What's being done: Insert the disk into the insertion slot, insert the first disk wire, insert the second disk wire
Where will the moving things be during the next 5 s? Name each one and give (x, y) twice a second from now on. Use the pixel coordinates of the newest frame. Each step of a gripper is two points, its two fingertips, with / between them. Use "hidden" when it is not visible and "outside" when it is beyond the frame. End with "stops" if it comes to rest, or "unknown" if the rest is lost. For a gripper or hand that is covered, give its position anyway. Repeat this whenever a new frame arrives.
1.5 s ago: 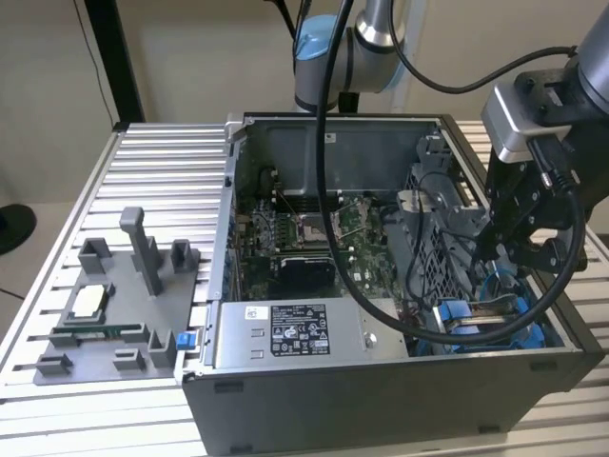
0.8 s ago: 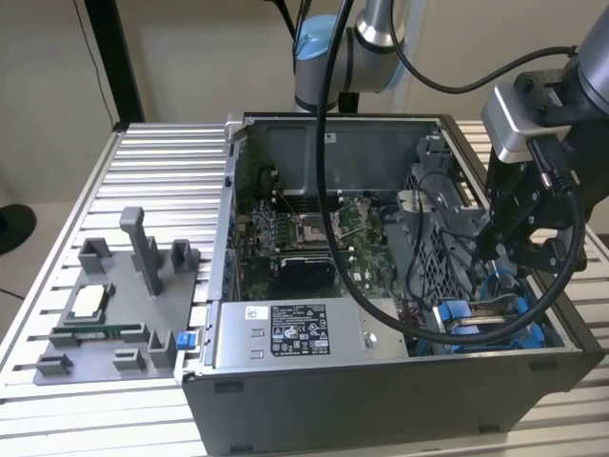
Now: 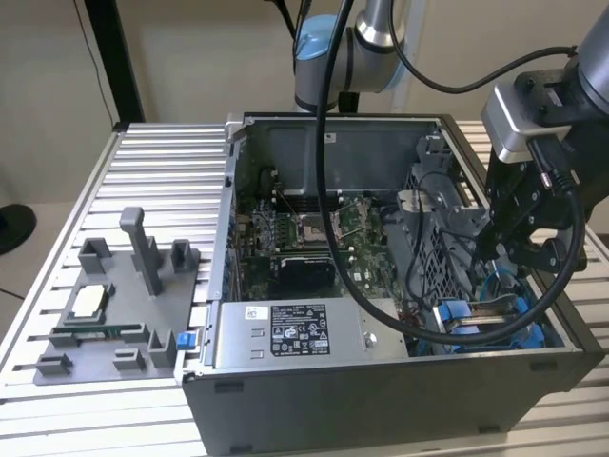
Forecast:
black disk cable: (463, 248) (465, 250) (466, 253) (467, 255) (468, 257) (474, 258) (476, 259) (478, 259) stops
black robot gripper: (475, 255)/(481, 261) (477, 261)/(483, 267) (479, 267)/(485, 273) (482, 273)/(487, 280) (483, 278)/(489, 285) (486, 283)/(491, 289) (487, 286)/(492, 293) (487, 289)/(493, 295) stops

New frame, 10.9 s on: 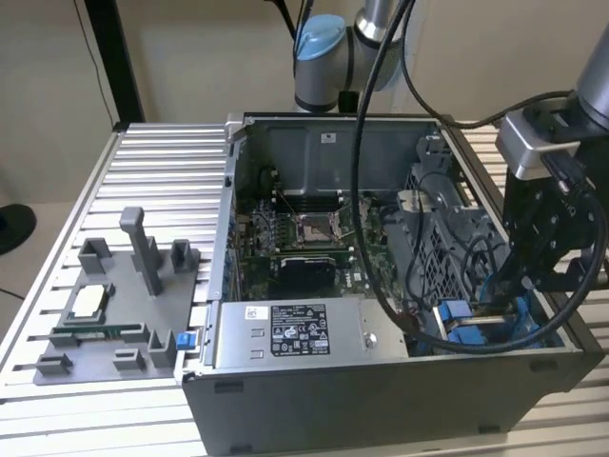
black robot gripper: (488, 292)/(495, 300) (499, 276)/(507, 292) (509, 267)/(517, 286) (517, 266)/(524, 283) (517, 265)/(525, 282) (517, 263)/(526, 281) (517, 262)/(526, 281) (518, 261)/(527, 280) stops

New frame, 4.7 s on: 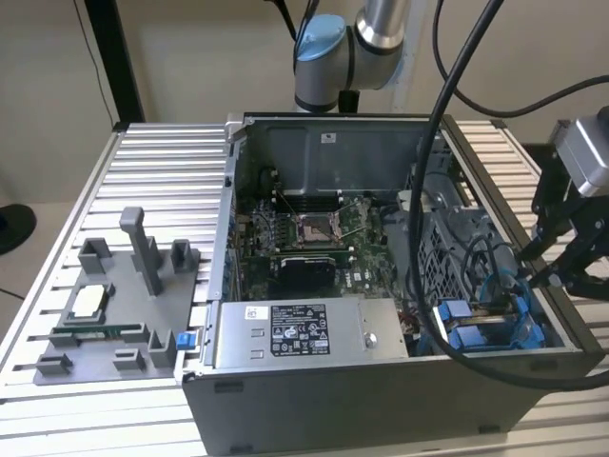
black disk cable: (489, 254) (489, 254) (489, 254) (489, 254) (489, 254) (489, 253) (488, 252) (486, 250) (485, 249) (484, 245) (486, 240)
black robot gripper: (518, 258)/(529, 285) (516, 257)/(527, 282) (516, 259)/(525, 280) (518, 263)/(523, 279) (516, 261)/(522, 278) (515, 260)/(521, 277) (513, 260)/(518, 275) (511, 260)/(516, 272) (509, 261)/(513, 270) (509, 258)/(512, 266) (511, 250)/(515, 257)

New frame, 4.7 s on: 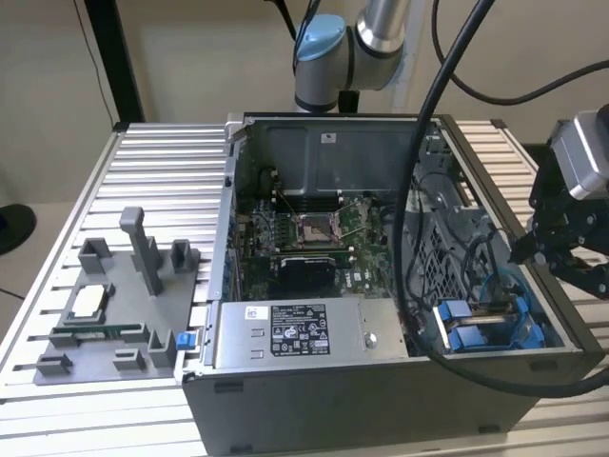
black disk cable: (484, 243) (486, 238) (488, 235) (490, 232) (484, 235) (477, 238) (472, 241) (470, 243) stops
black robot gripper: (509, 255)/(513, 263) (512, 246)/(516, 253) (515, 241)/(519, 248) (516, 238)/(521, 246) (505, 243)/(510, 251) (494, 248)/(499, 256) (485, 253)/(491, 260) (482, 255)/(488, 263) (481, 258)/(486, 265) stops

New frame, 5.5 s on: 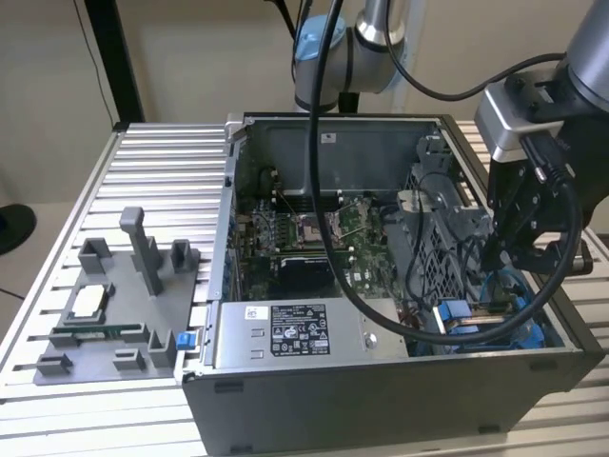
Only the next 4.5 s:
black disk cable: (467, 248) (466, 250) (466, 252) (466, 254) (465, 257) (465, 259) (465, 261) (465, 263) stops
black robot gripper: (481, 264)/(486, 270) (480, 267)/(485, 274) (480, 271)/(486, 277) (480, 275)/(486, 282) (480, 280)/(485, 287) (480, 284)/(486, 290) (480, 287)/(486, 294) (481, 291)/(487, 297) (481, 294)/(487, 301) (481, 296)/(487, 303)

